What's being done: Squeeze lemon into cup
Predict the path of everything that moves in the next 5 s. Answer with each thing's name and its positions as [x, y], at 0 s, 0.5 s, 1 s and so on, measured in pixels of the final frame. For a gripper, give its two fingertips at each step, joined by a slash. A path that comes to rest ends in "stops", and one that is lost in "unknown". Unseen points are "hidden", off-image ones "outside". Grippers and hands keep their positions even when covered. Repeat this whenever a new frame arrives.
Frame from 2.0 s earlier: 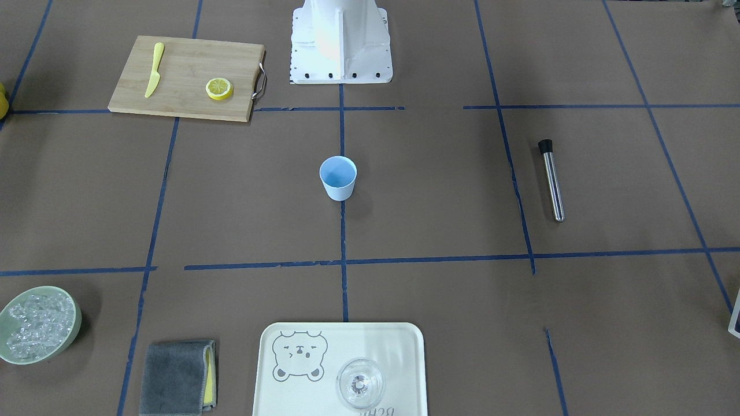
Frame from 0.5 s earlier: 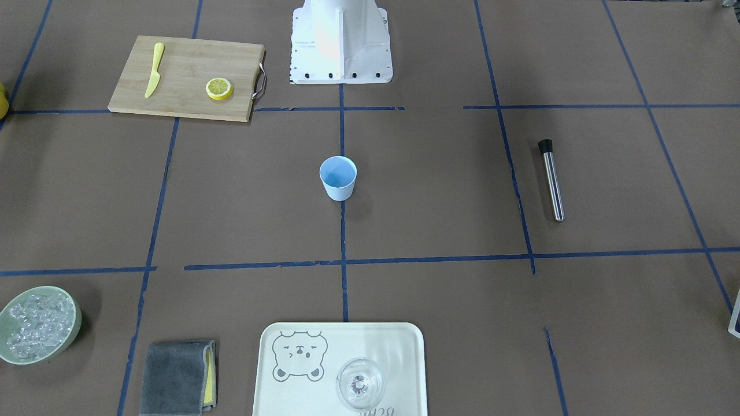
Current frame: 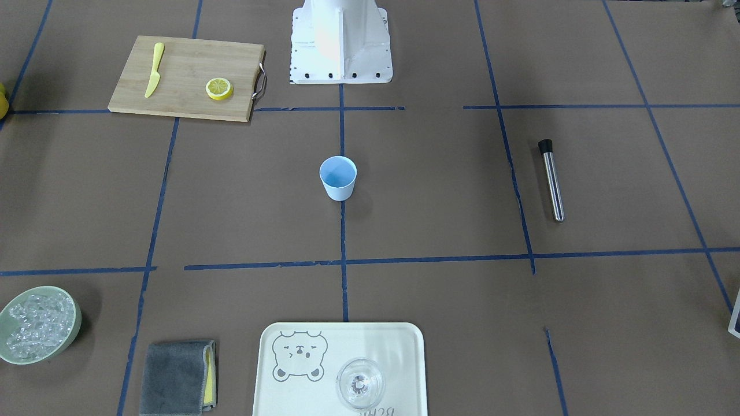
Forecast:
robot's right gripper: outside outside [87, 137]/[39, 150] [175, 118]/[132, 123] [217, 98]/[180, 101] [229, 88]/[193, 93] [232, 89]/[197, 94] [238, 91]/[203, 95] [235, 92]/[201, 96] [232, 94]/[208, 97] [233, 91]/[210, 94]

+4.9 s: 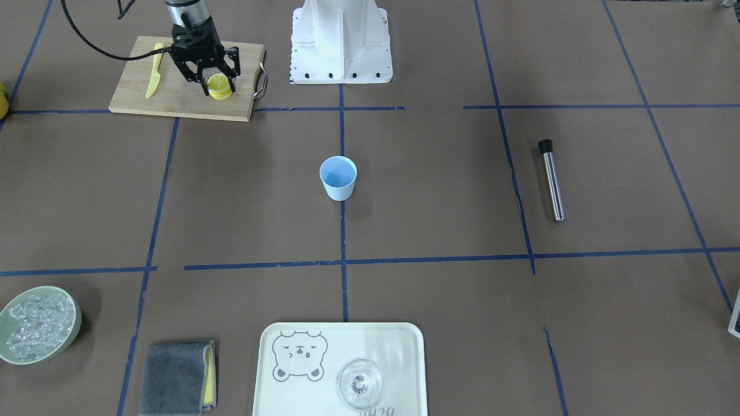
yellow cut lemon piece: [220, 87] [219, 76] [248, 85] [281, 96] [310, 124] [329, 152] [336, 169] [338, 176] stops
thin lemon slice: [219, 88] [219, 78] [243, 92] [269, 109] stops
robot's right gripper: [233, 92]/[210, 95] [233, 83]/[209, 85] [260, 86]/[241, 87] [293, 108]/[274, 108] [327, 144]/[307, 143] [346, 166]/[326, 165] [341, 174]/[325, 173] [356, 169]/[313, 167] [343, 165]/[298, 166] [254, 187]/[202, 196] [123, 200]/[63, 215]

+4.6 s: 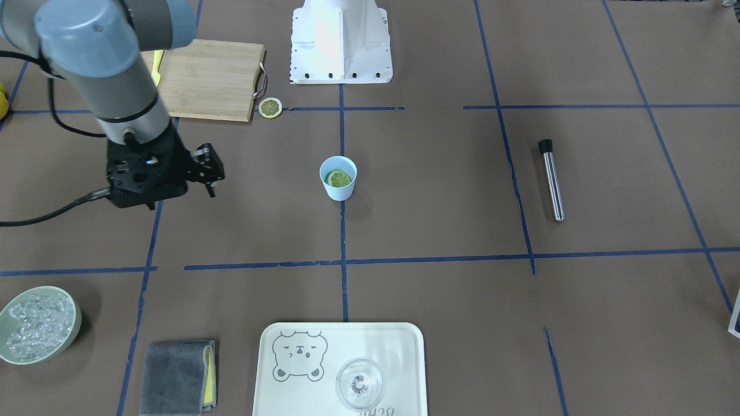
steel muddler with black tip: [552, 180] [552, 180] [552, 180] [552, 180] [552, 180] [552, 180] [552, 180] [552, 180] [552, 180] [543, 182] [532, 184]
robot's left gripper: outside outside outside/[724, 162] [696, 197]/[648, 169] [620, 200]/[579, 181] [590, 203]/[554, 193] [575, 204]/[548, 199] [565, 204]/[538, 199] [556, 205]/[544, 203] [553, 202]/[541, 200] [535, 203]/[523, 198]
robot's right gripper: [220, 195]/[166, 206] [75, 198]/[12, 213] outside outside outside stops

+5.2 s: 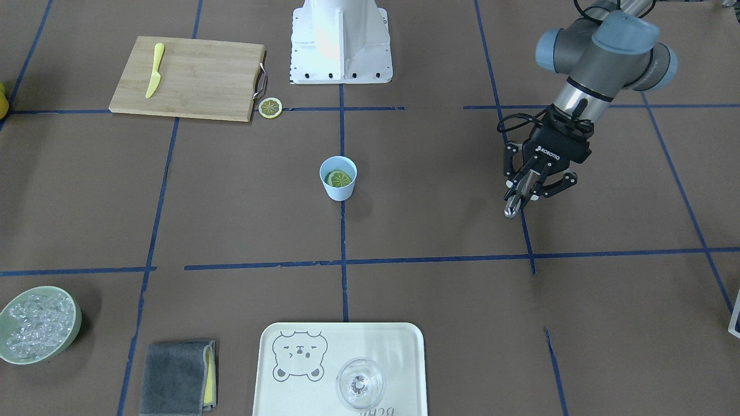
steel muddler with black tip: [528, 185] [487, 176] [403, 161] [364, 149] [337, 137] [329, 140] [328, 145] [326, 143] [324, 141] [329, 152] [335, 167]
robot's left gripper: [520, 207]/[508, 200] [470, 196]/[458, 185] [395, 167]/[386, 154] [337, 135]/[331, 123] [320, 127]/[314, 116] [317, 131]/[310, 120] [324, 151]/[317, 141] [325, 158]/[318, 148] [315, 141]/[308, 130] [313, 139]/[305, 127] [317, 172]/[306, 162]

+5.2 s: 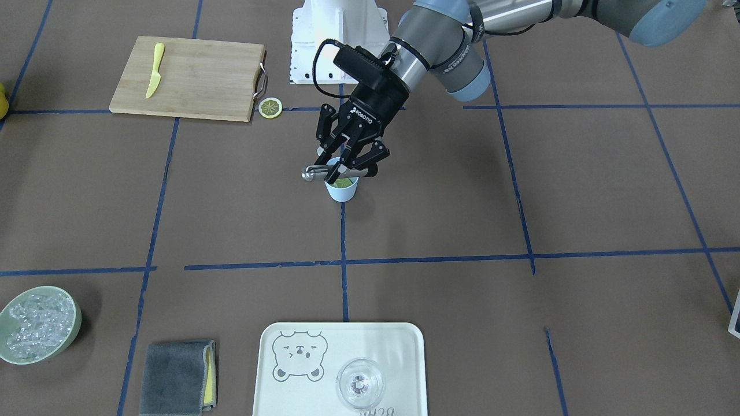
steel muddler with black tip: [338, 172] [408, 198] [463, 202] [516, 203] [557, 196] [562, 191] stops
robot's left gripper: [327, 183]/[316, 173] [392, 215]/[380, 208] [472, 222]/[459, 216] [548, 218]/[534, 215] [576, 209]/[563, 209] [583, 209]/[571, 210] [574, 212]/[560, 212] [586, 207]/[547, 205] [680, 207]/[630, 197] outside outside

